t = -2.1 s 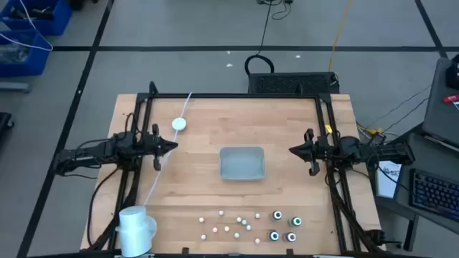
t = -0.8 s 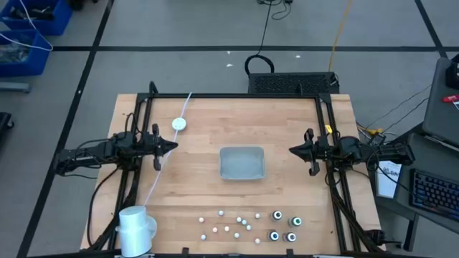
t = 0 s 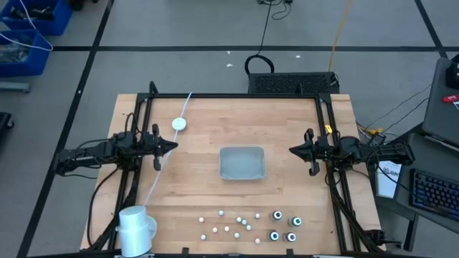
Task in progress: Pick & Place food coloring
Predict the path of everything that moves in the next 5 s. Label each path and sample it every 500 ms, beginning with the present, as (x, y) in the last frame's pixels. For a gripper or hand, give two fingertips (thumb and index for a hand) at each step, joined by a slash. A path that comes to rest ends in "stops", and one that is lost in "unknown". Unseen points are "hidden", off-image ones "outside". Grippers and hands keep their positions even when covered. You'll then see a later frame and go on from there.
robot's right gripper: (288, 151)/(288, 151) (288, 151)/(288, 151) (288, 151)/(288, 151) (288, 151)/(288, 151) (288, 151)/(288, 151) (288, 151)/(288, 151) (288, 151)/(288, 151) (288, 151)/(288, 151) (290, 148)/(290, 148) (299, 147)/(299, 147) (301, 157)/(301, 157)

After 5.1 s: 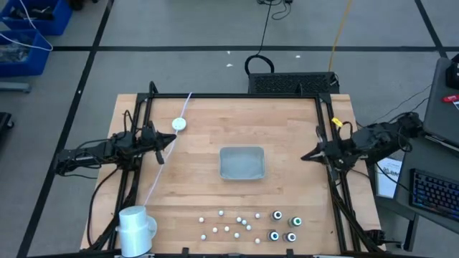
green food coloring bottle: (295, 222) (295, 222) (295, 222) (295, 222) (295, 222) (295, 222) (295, 222) (294, 221) (292, 215) (289, 187) (277, 165)
robot's right gripper: (301, 160)/(301, 160) (301, 190)/(301, 190) (301, 203)/(301, 203) (307, 212)/(301, 205) (307, 218)/(299, 208) (300, 231)/(292, 221) (297, 231)/(290, 221) (295, 229)/(291, 222) (291, 220)/(289, 215) (291, 184)/(291, 178) (282, 165)/(282, 159)

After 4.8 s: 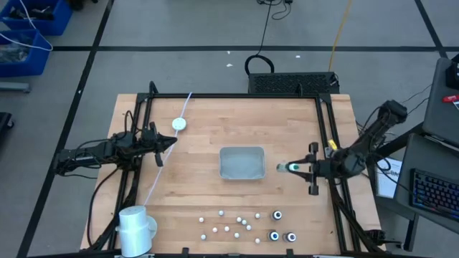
green food coloring bottle: (288, 168) (255, 159) (232, 155) (229, 156) (226, 156) (223, 157) stops
robot's right gripper: (290, 169)/(290, 163) (252, 160)/(253, 154) (227, 155)/(228, 149) (225, 155)/(226, 150) (224, 156)/(225, 151) (219, 157)/(220, 152) (219, 157)/(220, 149) (232, 159)/(232, 148) (273, 166)/(273, 162) (280, 175)/(280, 175) (282, 182)/(281, 181)

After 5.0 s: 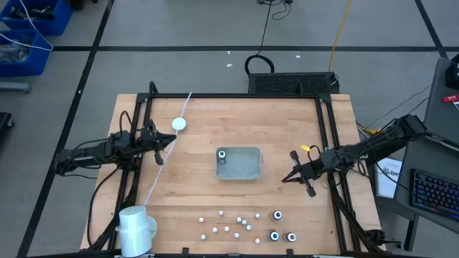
purple food coloring bottle: (289, 237) (289, 237) (289, 237) (289, 237) (289, 237) (289, 237) (288, 236) (295, 231) (293, 189) (281, 175) (265, 173)
robot's right gripper: (282, 182)/(281, 181) (285, 192)/(285, 192) (299, 221)/(298, 220) (300, 242)/(290, 230) (294, 248)/(285, 235) (291, 247)/(285, 236) (290, 242)/(286, 236) (297, 235)/(293, 229) (294, 193)/(293, 187) (282, 178)/(282, 171) (264, 174)/(264, 168)

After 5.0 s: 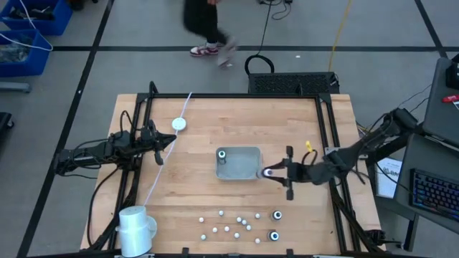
purple food coloring bottle: (265, 173) (241, 172) (230, 167) (228, 165) (225, 166) (223, 166) stops
human hand: (209, 2)/(213, 4) (134, 33)/(140, 37) (70, 70)/(81, 72) (16, 119)/(28, 116) outside outside outside outside outside outside outside
robot's right gripper: (264, 174)/(264, 168) (237, 172)/(238, 166) (226, 166)/(227, 161) (224, 164)/(225, 159) (221, 165)/(222, 160) (220, 164)/(221, 159) (217, 168)/(218, 162) (216, 169)/(217, 162) (215, 170)/(217, 161) (213, 169)/(214, 157) (239, 176)/(239, 169)

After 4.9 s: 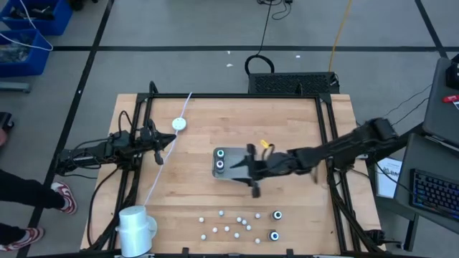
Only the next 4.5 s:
robot's left gripper: (177, 135)/(177, 136) (177, 135)/(177, 136) (177, 135)/(177, 136) (177, 135)/(177, 136) (177, 135)/(177, 136) (177, 135)/(177, 136) (177, 135)/(177, 136) (175, 133)/(175, 134) (182, 145)/(182, 146) (191, 149)/(191, 150)
robot's right gripper: (232, 177)/(231, 167) (259, 165)/(259, 165) (277, 159)/(277, 159) stops

